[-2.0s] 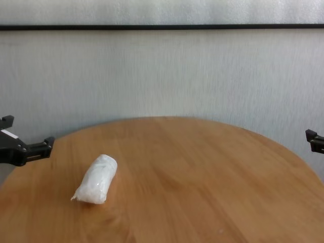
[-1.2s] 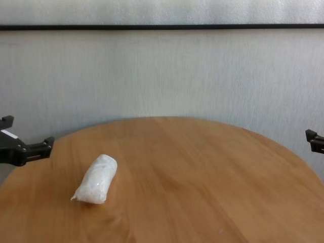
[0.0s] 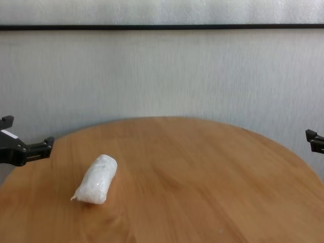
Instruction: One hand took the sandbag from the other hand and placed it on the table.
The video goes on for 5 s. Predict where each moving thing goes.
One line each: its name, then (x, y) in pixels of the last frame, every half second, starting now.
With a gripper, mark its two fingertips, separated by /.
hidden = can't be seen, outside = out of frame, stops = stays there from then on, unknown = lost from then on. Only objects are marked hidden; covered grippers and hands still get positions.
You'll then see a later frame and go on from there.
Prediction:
robot's left gripper: (12, 112)/(50, 132) (23, 119)/(58, 138) (40, 140)/(76, 150) (58, 153)/(97, 159) (71, 150)/(110, 159) (71, 158)/(108, 167) (70, 165)/(107, 174) (69, 169)/(107, 178) (71, 176)/(107, 184) (70, 179)/(106, 186) (74, 179)/(104, 185)

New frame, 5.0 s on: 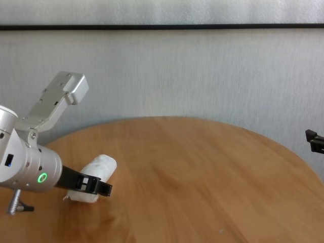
white plastic-wrapped sandbag: (93, 179) (92, 179) (92, 179) (92, 179) (100, 171) (113, 147) (145, 114) (163, 109) (182, 103) (195, 104) (200, 105)
robot's left gripper: (73, 179)/(104, 185) (77, 179)/(100, 184) (78, 179)/(99, 184) (79, 179)/(100, 184) (86, 169)/(106, 174) (100, 147)/(120, 153) (127, 121)/(147, 126) (152, 109)/(171, 115) (166, 108)/(186, 113) (179, 107)/(200, 113) (181, 108)/(202, 114)

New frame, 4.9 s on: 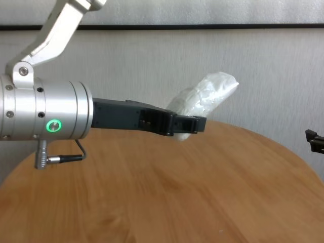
robot's right gripper: (303, 132)/outside (286, 118)/(323, 102) (280, 94)/(314, 85) (271, 75)/(302, 75) (267, 70)/(292, 82) (274, 74)/(288, 102) (257, 71)/(265, 106) (236, 67)/(242, 103) (224, 67)/(230, 104) (211, 68)/(217, 105) (202, 68)/(209, 104)

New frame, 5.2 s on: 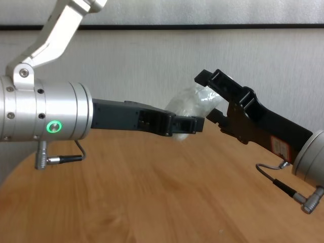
white plastic-wrapped sandbag: (198, 105) (198, 105) (198, 105) (198, 106) (198, 106) (199, 107) (200, 108) (200, 108) (203, 120) (207, 120) (246, 127)
robot's left gripper: (180, 109)/(200, 115) (180, 109)/(200, 115) (180, 109)/(200, 115) (180, 109)/(200, 115) (180, 109)/(200, 115) (180, 109)/(200, 115) (180, 109)/(200, 115) (179, 108)/(202, 115) (174, 107)/(206, 116) stops
robot's right gripper: (201, 68)/(208, 104) (201, 69)/(208, 103) (202, 73)/(207, 98) (203, 77)/(207, 94) (204, 77)/(208, 94) (207, 78)/(211, 95) (209, 81)/(212, 97) (211, 81)/(213, 98) (213, 80)/(216, 97) (219, 85)/(224, 100) (246, 90)/(254, 102)

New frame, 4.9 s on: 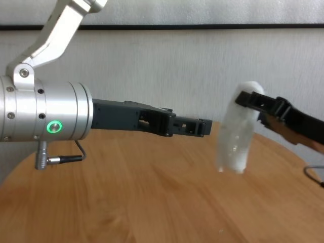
white plastic-wrapped sandbag: (239, 128) (276, 124) (289, 126) (278, 130) (268, 148) (257, 164) (248, 165) stops
robot's left gripper: (172, 107)/(208, 117) (172, 107)/(208, 117) (165, 107)/(201, 117) (134, 113)/(171, 121) (117, 122)/(154, 128) stops
robot's right gripper: (239, 89)/(246, 102) (272, 90)/(282, 101) (284, 92)/(295, 101) (273, 97)/(285, 106) (263, 116)/(276, 124) (259, 128)/(272, 135) (256, 128)/(274, 137) (253, 125)/(278, 138) (252, 124)/(280, 138) (238, 119)/(266, 131) (205, 104)/(233, 113)

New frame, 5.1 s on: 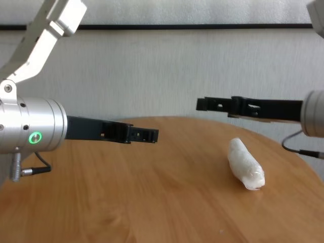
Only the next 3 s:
robot's left gripper: (117, 121)/(154, 128) (117, 121)/(154, 128) (113, 121)/(150, 128) (83, 120)/(120, 131) (36, 115)/(73, 132) (13, 111)/(51, 131) (10, 111)/(48, 131)
robot's right gripper: (199, 101)/(227, 110) (181, 93)/(210, 102) (182, 96)/(211, 104) (219, 114)/(250, 114) (277, 130)/(313, 118) (303, 135)/outside (305, 135)/outside

